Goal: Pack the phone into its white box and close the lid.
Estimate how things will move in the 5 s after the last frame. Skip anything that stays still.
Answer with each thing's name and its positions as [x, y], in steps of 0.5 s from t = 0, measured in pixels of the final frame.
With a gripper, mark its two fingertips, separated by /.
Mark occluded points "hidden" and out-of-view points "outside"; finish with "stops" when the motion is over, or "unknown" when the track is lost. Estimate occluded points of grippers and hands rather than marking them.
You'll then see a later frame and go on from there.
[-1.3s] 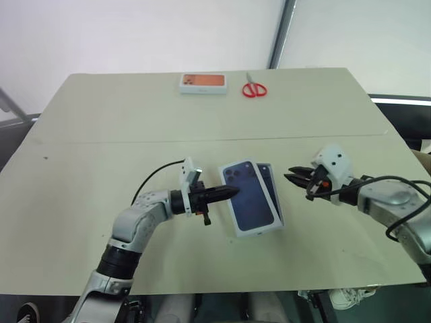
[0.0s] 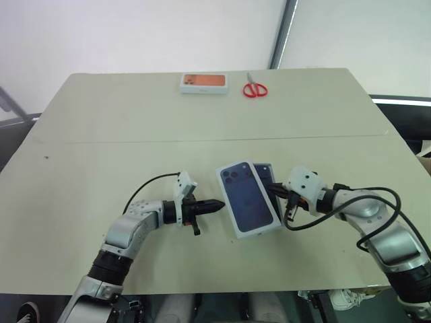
white box lid with blue phone picture: [249, 199] [254, 194] [262, 192] [265, 192] [266, 193] [267, 194] stops
left gripper: [225, 205]/[224, 203] [230, 198]/[228, 196] [239, 188]/[238, 186] [242, 187]/[240, 186] [242, 189]/[241, 187] [243, 190]/[242, 188] [239, 179]/[238, 177] [243, 180]/[241, 178] [252, 190]/[251, 188] [256, 173]/[254, 171] [251, 182]/[250, 180]
right gripper: [267, 188]/[269, 185] [270, 185]/[272, 183] [279, 187]/[281, 185] [282, 189]/[283, 187] [283, 191]/[284, 189] [284, 193]/[285, 191] [289, 185]/[291, 183] [285, 185]/[286, 183] [272, 192]/[273, 190] [273, 171]/[274, 169] [273, 183]/[274, 181]

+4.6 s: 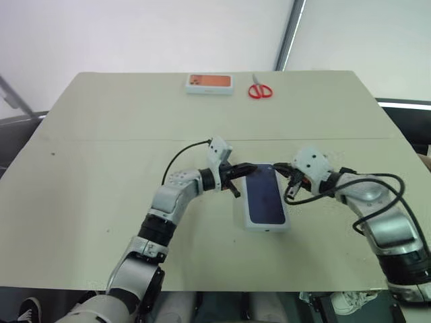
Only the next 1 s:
left gripper: [258, 168]/[256, 166] [250, 186]/[249, 184] [208, 187]/[198, 170]
right gripper: [271, 166]/[273, 164] [273, 188]/[275, 186] [270, 190]/[281, 168]

